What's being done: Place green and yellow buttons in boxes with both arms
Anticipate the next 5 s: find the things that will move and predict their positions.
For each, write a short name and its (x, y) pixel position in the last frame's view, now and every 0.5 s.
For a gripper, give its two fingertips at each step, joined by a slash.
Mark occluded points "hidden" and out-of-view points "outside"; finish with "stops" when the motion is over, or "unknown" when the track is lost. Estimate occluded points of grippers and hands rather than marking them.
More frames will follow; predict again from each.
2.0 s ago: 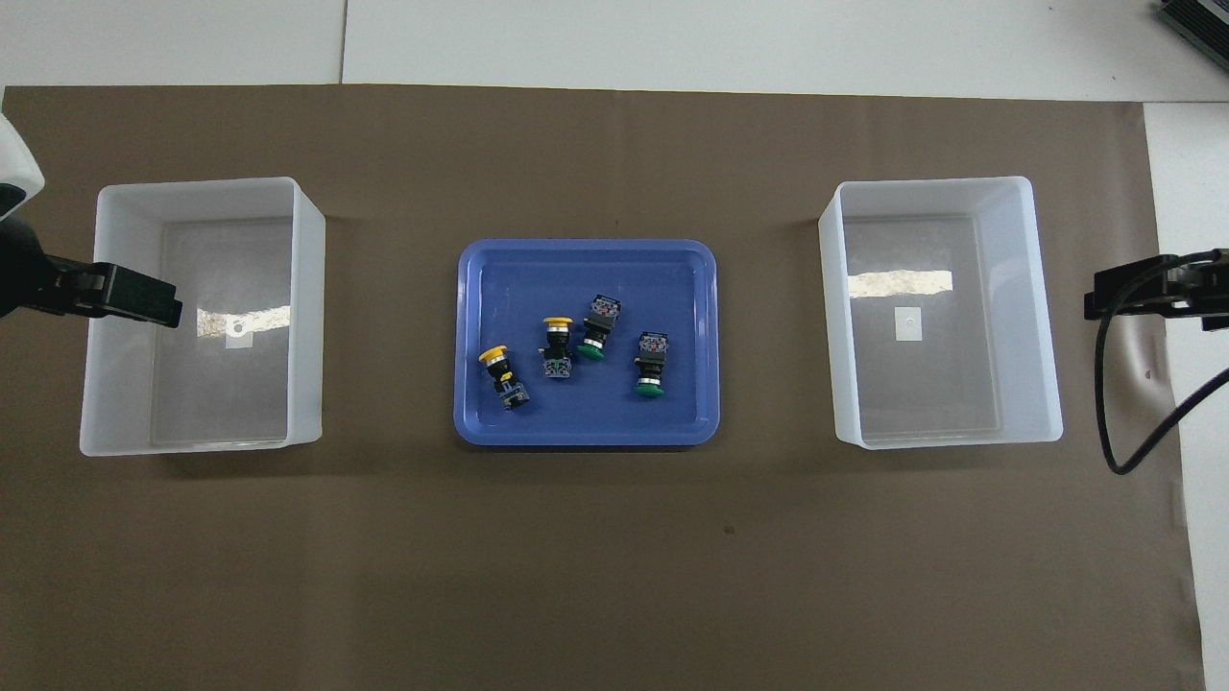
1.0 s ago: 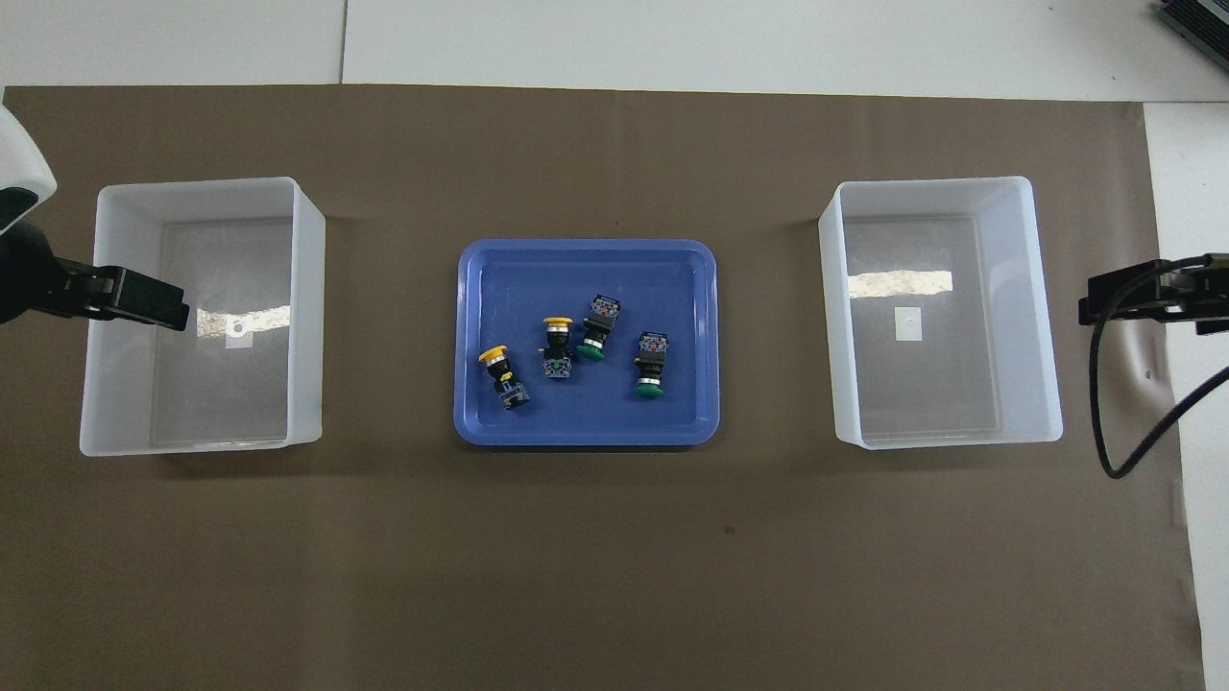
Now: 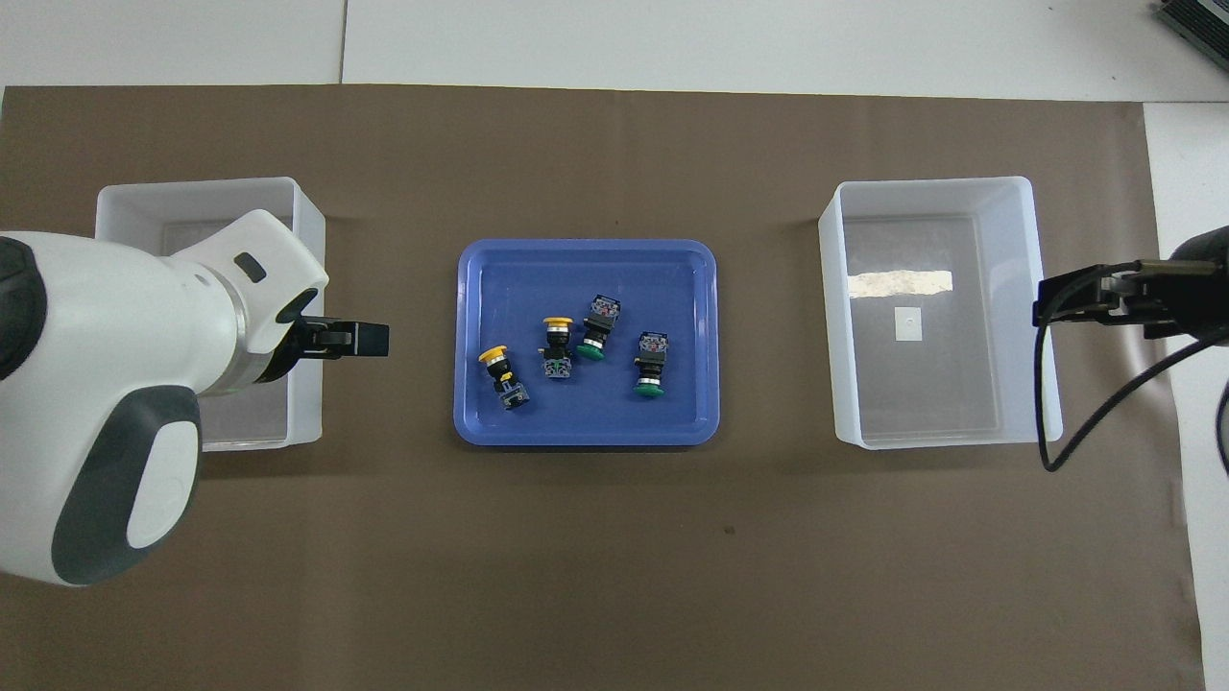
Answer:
yellow button: (503, 376) (503, 376) (503, 376) hidden (489, 362) (317, 271) (232, 251) (225, 255) (233, 259) (258, 254) (261, 253)
green button: (651, 363) (651, 363) (651, 363) (651, 363) (651, 363) (651, 363) (726, 312) (901, 268) (944, 263) (919, 277) (916, 278)
robot's left gripper: (399, 345)/(312, 345) (494, 353)/(421, 361) (530, 373)/(462, 381) (530, 385)/(497, 390) (489, 368)/(465, 372) (339, 287)/(312, 290) (234, 261)/(207, 263) (244, 270)/(218, 271) (270, 267)/(245, 268) (264, 229)/(193, 229) (299, 225)/(219, 220)
robot's right gripper: (1104, 327)/(1002, 316) (970, 327)/(883, 319) (832, 325)/(757, 316) (721, 341)/(657, 328) (688, 359)/(635, 350) (668, 368)/(640, 364) (754, 306)/(723, 297) (950, 260)/(917, 260) (946, 265)/(917, 268) (958, 264)/(898, 268) (974, 258)/(899, 253)

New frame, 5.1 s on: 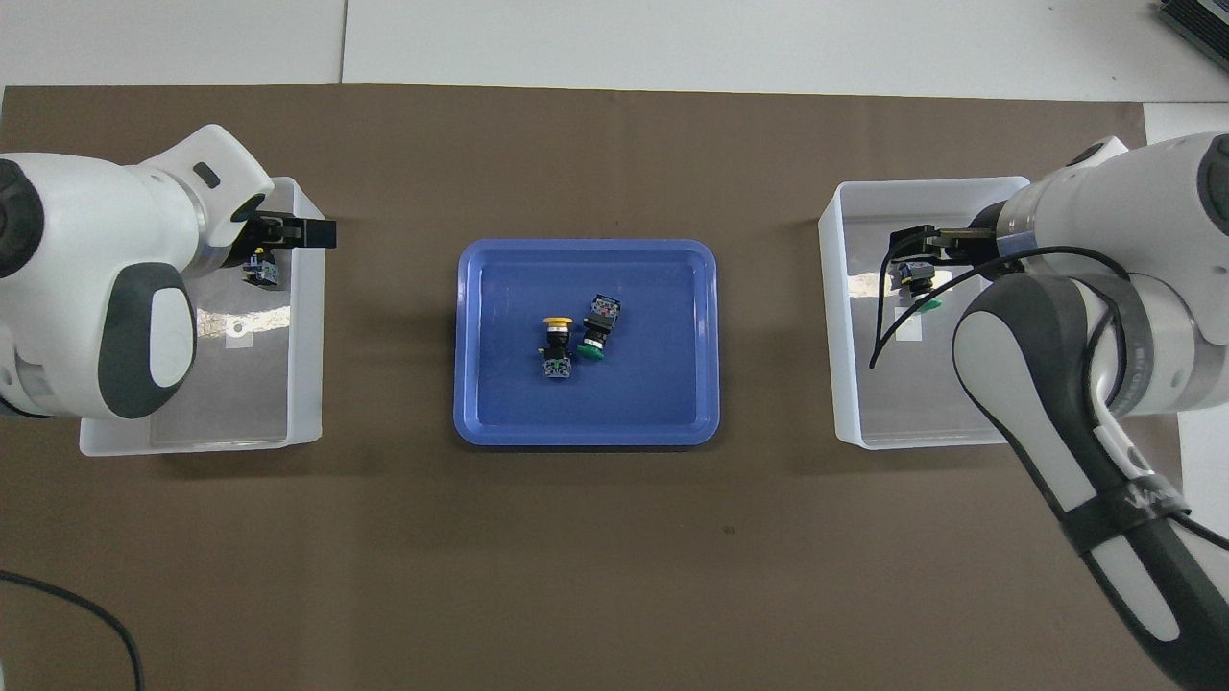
yellow button: (557, 347) (557, 347) hidden hidden (548, 334) (430, 280) (226, 244) (205, 251) (216, 261) (231, 262) (232, 263)
green button: (599, 326) (599, 326) (599, 326) (599, 326) (599, 326) (599, 326) (599, 326) hidden hidden (769, 287) (918, 312)
robot's left gripper: (328, 229)/(249, 224) (497, 294)/(426, 284) (579, 357)/(514, 347) (560, 354)/(529, 350) (502, 308)/(471, 307) (336, 261)/(302, 262) (200, 252)/(165, 253) (210, 264)/(178, 267) (226, 275)/(196, 279) (237, 260)/(199, 269) (231, 237)/(161, 241)
robot's right gripper: (975, 259)/(898, 253) (1054, 277)/(958, 270) (1180, 304)/(1071, 295) (1150, 301)/(1043, 294) (966, 278)/(875, 267) (776, 282)/(702, 267) (652, 319)/(584, 301) (636, 327)/(575, 312) (623, 330)/(594, 323) (810, 273)/(773, 266) (964, 324)/(929, 326)

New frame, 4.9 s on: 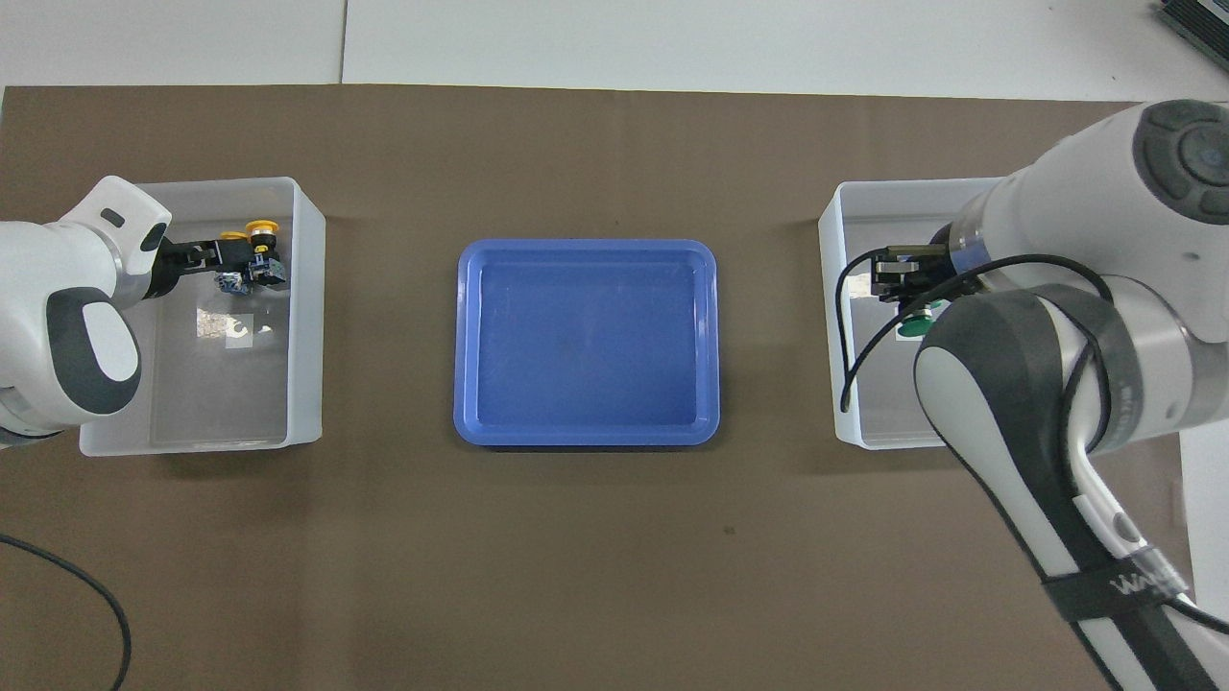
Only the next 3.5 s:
green button: (910, 298) (936, 346) (921, 348) (908, 349) stops
robot's left gripper: (237, 242)/(169, 250) (244, 243)/(168, 238) (269, 285)/(184, 271) (203, 271)/(102, 253) (167, 275)/(61, 259) (171, 310)/(67, 296) (145, 309)/(36, 296) (132, 306)/(22, 298)
robot's right gripper: (958, 309)/(921, 309) (938, 338)/(907, 340) (950, 329)/(890, 332) (987, 291)/(908, 291) (1086, 294)/(990, 290) (1187, 314)/(1081, 308) (1199, 315)/(1089, 310) (1196, 320)/(1085, 317)

